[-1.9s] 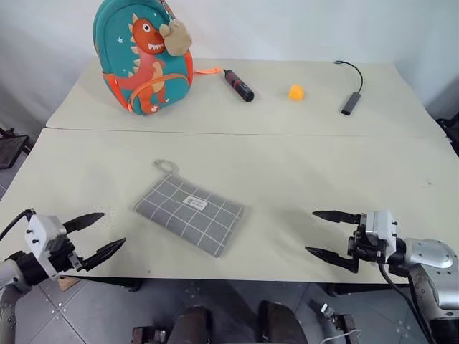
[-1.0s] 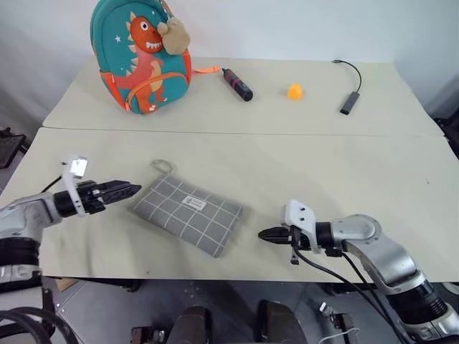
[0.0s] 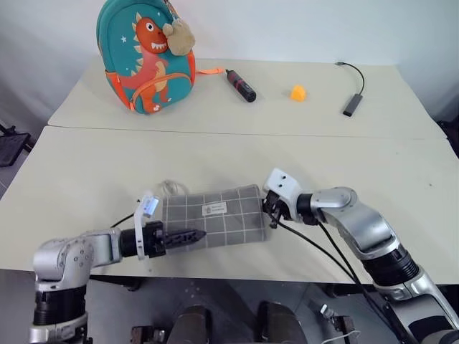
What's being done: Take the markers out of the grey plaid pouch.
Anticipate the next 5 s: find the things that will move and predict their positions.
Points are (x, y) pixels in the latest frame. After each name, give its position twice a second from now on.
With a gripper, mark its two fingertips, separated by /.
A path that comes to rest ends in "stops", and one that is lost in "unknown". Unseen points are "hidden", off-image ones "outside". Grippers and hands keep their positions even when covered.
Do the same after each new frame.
grey plaid pouch: (214, 217) (213, 219) (214, 220) (215, 212) (217, 192) (218, 173) (252, 179) (268, 193) (265, 195) (267, 194) (270, 190)
left gripper: (207, 233)/(195, 234) (190, 228)/(182, 232) (181, 217)/(174, 223) (185, 205)/(178, 209) (192, 192)/(187, 195) (200, 178)/(195, 180) (229, 190)/(224, 184) (241, 205)/(237, 194) (239, 210)/(236, 201) (240, 208)/(236, 199) (244, 199)/(240, 195)
right gripper: (252, 204)/(254, 209) (242, 205)/(244, 208) (239, 207)/(242, 210) (254, 206)/(254, 211) (288, 199)/(285, 213) (323, 193)/(315, 214) (288, 177)/(285, 186) (243, 183)/(245, 185) (230, 186)/(233, 190) (229, 184)/(231, 187) (249, 153)/(251, 157)

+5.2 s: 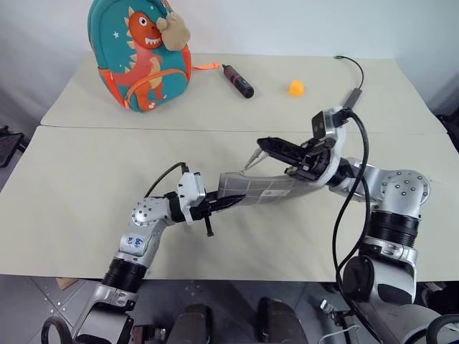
grey plaid pouch: (271, 188) (261, 191) (251, 194) (255, 198) (267, 201) (276, 204) (275, 204) (272, 203) (271, 197) (270, 191) (272, 191)
left gripper: (246, 195)/(241, 193) (235, 196)/(231, 195) (225, 202)/(220, 201) (227, 203)/(223, 201) (240, 207)/(236, 203) (250, 209)/(246, 204) (249, 209)/(245, 203) (245, 211)/(243, 202) (242, 210)/(240, 200) (238, 205)/(236, 197) (239, 203)/(235, 196)
right gripper: (257, 140)/(259, 145) (300, 133)/(302, 138) (332, 155)/(333, 161) (352, 200)/(347, 209) (311, 196)/(310, 202) (276, 195)/(277, 198) (263, 203)/(265, 206) (253, 203)/(254, 210) (251, 198)/(252, 205) (252, 193)/(254, 200) (271, 190)/(272, 200)

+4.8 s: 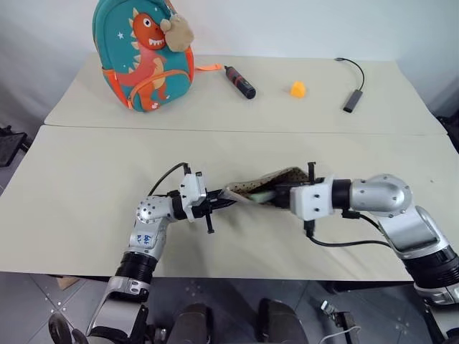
grey plaid pouch: (271, 188) (274, 196) (277, 203) (276, 206) (274, 200) (274, 199) (273, 200) (270, 196) (266, 192) (271, 194) (273, 202)
green highlighter: (266, 196) (309, 199) (353, 201) (377, 205) hidden hidden hidden (365, 204) (365, 204) hidden hidden
black marker with red cap: hidden hidden hidden (288, 211) (282, 202) (281, 200) hidden hidden hidden hidden hidden
left gripper: (237, 201)/(234, 193) (242, 205)/(238, 200) (246, 210)/(242, 206) (245, 211)/(241, 207) (242, 207)/(238, 202) (241, 207)/(238, 202) (241, 209)/(237, 201) (238, 209)/(235, 199) (234, 207)/(232, 197) (236, 208)/(234, 199) (238, 214)/(235, 207)
right gripper: (251, 190)/(255, 200) (300, 191)/(298, 200) (349, 192)/(340, 200) (371, 185)/(356, 196) (320, 195)/(317, 201) (282, 202)/(283, 207) (261, 201)/(262, 208) (251, 196)/(252, 206) (247, 194)/(248, 200) (261, 195)/(263, 200) (299, 197)/(299, 202)

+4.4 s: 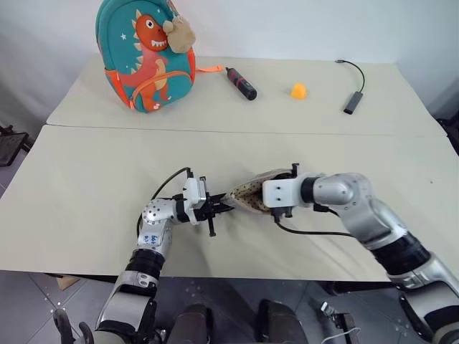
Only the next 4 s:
grey plaid pouch: (271, 192) (272, 201) (274, 209) (273, 217) (252, 210) (172, 185) (150, 188) (128, 192) (115, 194)
black marker with red cap: hidden hidden hidden (366, 209) (353, 224) stops
left gripper: (236, 207)/(234, 197) (238, 212)/(235, 205) (240, 218)/(236, 213) (240, 224)/(236, 221) (223, 216)/(219, 214) (155, 191)/(151, 193) (128, 203)/(134, 214) (101, 215)/(117, 235) (96, 218)/(115, 247)
right gripper: (254, 194)/(255, 199) (292, 197)/(292, 201) (329, 199)/(328, 203) (362, 205)/(360, 209) (349, 184)/(332, 206) (325, 187)/(318, 224) (331, 191)/(324, 229) (336, 195)/(330, 233) (345, 208)/(339, 247)

